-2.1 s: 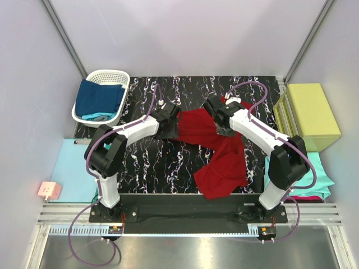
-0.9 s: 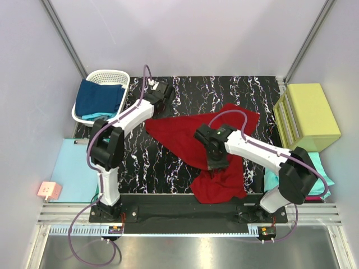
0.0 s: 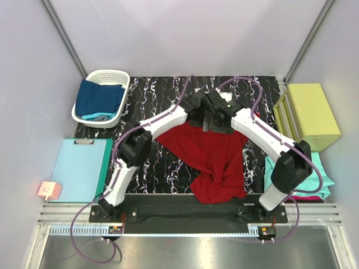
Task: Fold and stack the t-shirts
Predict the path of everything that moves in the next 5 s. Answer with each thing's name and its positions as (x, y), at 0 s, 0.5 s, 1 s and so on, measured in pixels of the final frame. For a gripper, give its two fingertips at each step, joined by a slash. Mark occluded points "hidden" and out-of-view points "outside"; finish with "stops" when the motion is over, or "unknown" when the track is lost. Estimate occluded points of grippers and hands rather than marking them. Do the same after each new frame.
red t-shirt: (209, 149) (209, 149) (209, 149) (206, 149) (198, 150) (195, 150) (195, 150) (195, 150) (194, 151) (194, 151) (194, 146)
left gripper: (190, 124)/(203, 126) (205, 128)/(217, 129) (214, 141)/(230, 146) (212, 145)/(221, 149) (199, 148)/(204, 149) (195, 149)/(200, 150) (196, 150)/(201, 152) (181, 147)/(186, 147) (168, 154)/(172, 155) (155, 162)/(159, 162) (146, 171)/(150, 171)
right gripper: (205, 131)/(232, 133) (218, 129)/(241, 133) (228, 126)/(246, 132) (228, 126)/(245, 132) (222, 120)/(240, 128) (219, 120)/(238, 127) (218, 122)/(237, 129) (214, 125)/(234, 132) (211, 127)/(226, 131) (207, 129)/(218, 131) (218, 113)/(223, 114)

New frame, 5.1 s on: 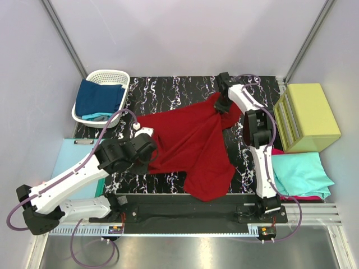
left gripper: (145, 172)/(149, 172) (148, 172)/(152, 172) (152, 172)/(156, 172) (153, 171)/(156, 171) (151, 173)/(155, 173) (151, 171)/(156, 171) (155, 158)/(164, 159) (159, 146)/(172, 146) (159, 165)/(173, 167) (160, 184)/(172, 188) (162, 191)/(173, 195)
right gripper: (219, 111)/(223, 112) (217, 107)/(230, 112) (219, 103)/(237, 110) (228, 106)/(239, 110) (236, 104)/(241, 106) (237, 102)/(243, 104) (233, 110)/(241, 113) (229, 119)/(240, 122) (224, 139)/(237, 142) (222, 148)/(235, 151) (222, 151)/(235, 153)

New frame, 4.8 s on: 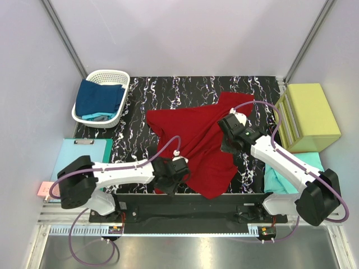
left gripper: (163, 192)/(173, 196) (161, 190)/(172, 194) (159, 188)/(170, 191) (164, 189)/(175, 192) (163, 188)/(173, 192) (157, 186)/(167, 189) (156, 186)/(166, 189) (156, 187)/(165, 190) stops
right gripper: (222, 150)/(235, 153) (222, 152)/(236, 154) (223, 153)/(236, 156) (223, 154)/(236, 157) (222, 155)/(236, 157) (221, 155)/(235, 157) (221, 156)/(236, 159) (222, 157)/(236, 159) (220, 167)/(237, 169) (217, 168)/(235, 170) (212, 165)/(232, 167)

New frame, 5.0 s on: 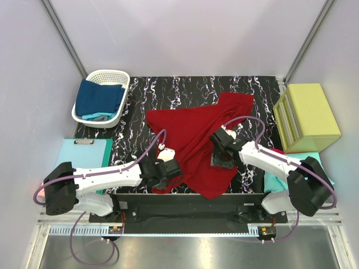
red t-shirt: (199, 144) (198, 143) (198, 142) (198, 140) (195, 115) (197, 96) (192, 94) (191, 100) (189, 106) (188, 106) (188, 98)
left gripper: (158, 188)/(163, 189) (158, 186)/(162, 187) (157, 182)/(162, 183) (156, 175)/(160, 176) (137, 115)/(140, 116) (120, 79)/(123, 82) (112, 73)/(115, 77) (109, 77)/(112, 81) (105, 82)/(109, 85) (107, 80)/(110, 84) (116, 70)/(119, 73)
right gripper: (212, 165)/(233, 168) (211, 162)/(228, 164) (214, 159)/(227, 161) (218, 155)/(226, 156) (237, 101)/(240, 104) (260, 74)/(262, 77) (268, 67)/(271, 70) (266, 68)/(269, 72) (264, 70)/(267, 73) (259, 68)/(261, 72) (248, 62)/(250, 66)

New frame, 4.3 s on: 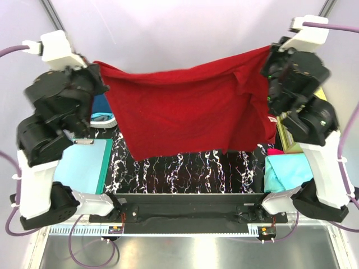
red t-shirt: (188, 109) (188, 101) (188, 92) (187, 84) (191, 109) (196, 124) (196, 130) (197, 139) (197, 145) (197, 147) (196, 148)
left gripper: (103, 84)/(107, 88) (112, 74)/(116, 77) (122, 64)/(125, 67) (131, 54)/(134, 56) (147, 99)/(150, 99) (149, 138)/(153, 138) (147, 151)/(151, 151) (147, 172)/(151, 172) (148, 166)/(154, 166) (149, 133)/(158, 133) (149, 105)/(161, 106)
right gripper: (263, 71)/(265, 74) (252, 64)/(254, 68) (241, 58)/(244, 62) (231, 52)/(233, 56) (226, 108)/(230, 110) (220, 141)/(224, 142) (221, 157)/(226, 158) (228, 174)/(233, 174) (230, 163)/(236, 164) (228, 129)/(237, 131) (227, 98)/(237, 101)

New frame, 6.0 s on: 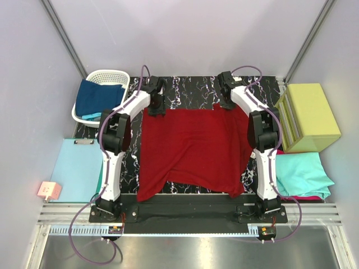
red t-shirt: (196, 148) (196, 148) (197, 147) (198, 143) (199, 141) (199, 141) (199, 141) (197, 140) (193, 138) (189, 135) (185, 133)
left gripper: (149, 115)/(164, 115) (154, 111)/(164, 111) (155, 110)/(160, 110) (143, 104)/(147, 104) (147, 102)/(151, 102) (143, 94)/(155, 93) (154, 113)/(163, 114) (157, 111)/(165, 111) (160, 114)/(169, 114) (164, 120)/(174, 120) (167, 125)/(180, 125)
right gripper: (221, 107)/(233, 109) (220, 108)/(230, 109) (224, 107)/(228, 107) (231, 103)/(236, 103) (231, 99)/(237, 101) (217, 92)/(232, 96) (215, 109)/(233, 112) (221, 123)/(241, 127) (221, 127)/(241, 130) (219, 126)/(237, 129) (217, 126)/(233, 128)

